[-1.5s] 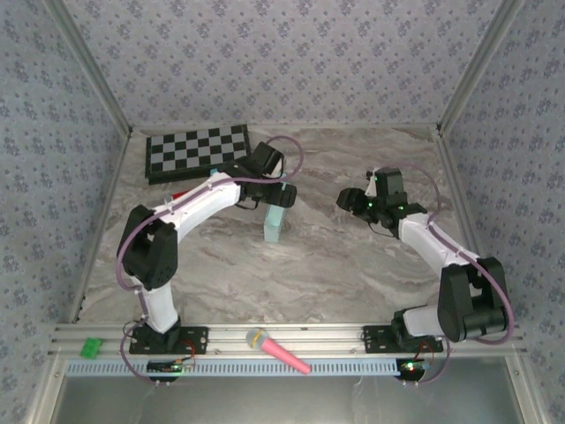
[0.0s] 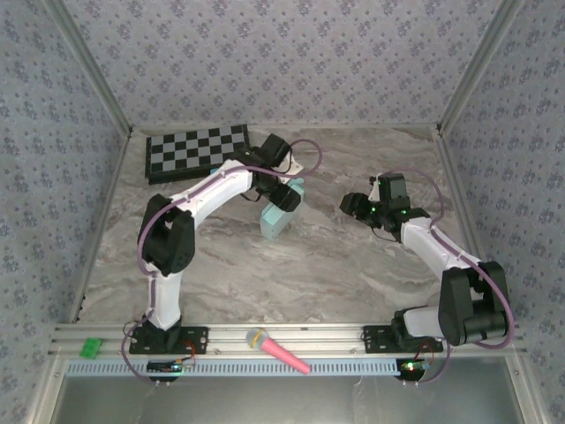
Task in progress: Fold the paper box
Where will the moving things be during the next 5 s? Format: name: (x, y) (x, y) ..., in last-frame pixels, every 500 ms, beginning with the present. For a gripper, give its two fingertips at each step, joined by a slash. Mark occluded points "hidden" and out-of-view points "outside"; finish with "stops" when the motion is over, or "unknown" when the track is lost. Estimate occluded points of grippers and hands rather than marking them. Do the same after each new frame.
robot's left gripper: (275, 192)/(292, 204) (276, 195)/(292, 210) (277, 198)/(288, 210) (283, 203)/(288, 216) (288, 210)/(288, 224) (290, 207)/(289, 226) (292, 201)/(292, 223) (270, 180)/(280, 199) (228, 188)/(247, 191) (242, 207)/(255, 207) (247, 209)/(258, 209)
robot's right gripper: (344, 205)/(356, 211) (344, 206)/(356, 213) (344, 207)/(356, 214) (345, 210)/(358, 217) (347, 212)/(359, 219) (347, 212)/(360, 219) (347, 211)/(360, 218) (335, 201)/(348, 204) (313, 202)/(326, 201) (311, 212)/(324, 210) (310, 214)/(322, 213)

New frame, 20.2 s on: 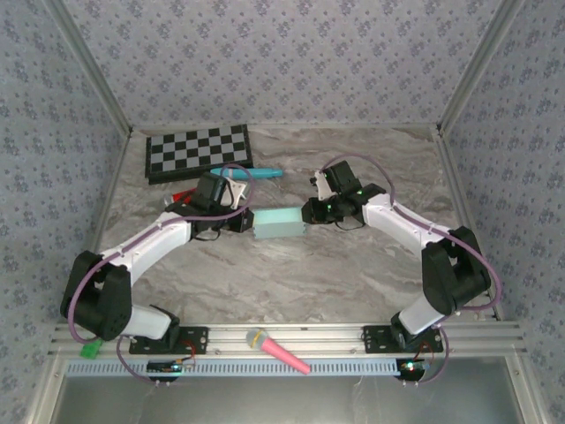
robot's left gripper: (250, 220)/(252, 220) (251, 220)/(252, 220) (251, 220)/(253, 220) (250, 220)/(253, 221) (245, 220)/(256, 223) (243, 207)/(259, 208) (246, 214)/(259, 213) stops

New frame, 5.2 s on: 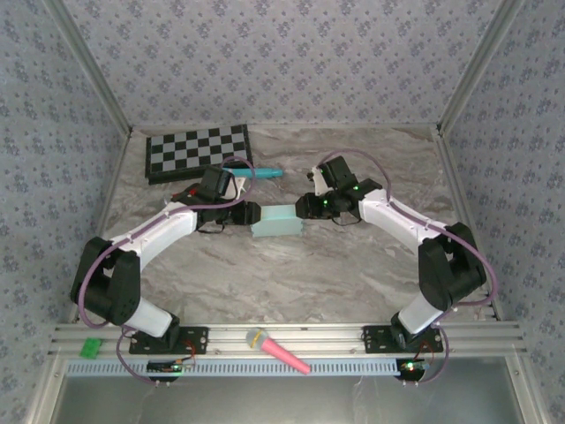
light blue paper box: (276, 221) (276, 220) (276, 219) (276, 219) (276, 219) (277, 219) (280, 216) (283, 214) (288, 210) stops
robot's left gripper: (245, 216)/(257, 215) (244, 217)/(256, 217) (244, 218)/(256, 218) (235, 206)/(259, 208) (249, 198)/(266, 221) (269, 201)/(275, 226) (271, 212)/(273, 225) (274, 208)/(276, 220) (284, 201)/(286, 213) (287, 201)/(289, 213) (288, 207)/(290, 222)
robot's right gripper: (298, 212)/(307, 212) (297, 212)/(306, 212) (298, 214)/(306, 214) (296, 202)/(306, 203) (322, 205)/(333, 206) (328, 209)/(339, 210) (330, 210)/(341, 212) (332, 212)/(343, 214) (344, 212)/(355, 215) stops

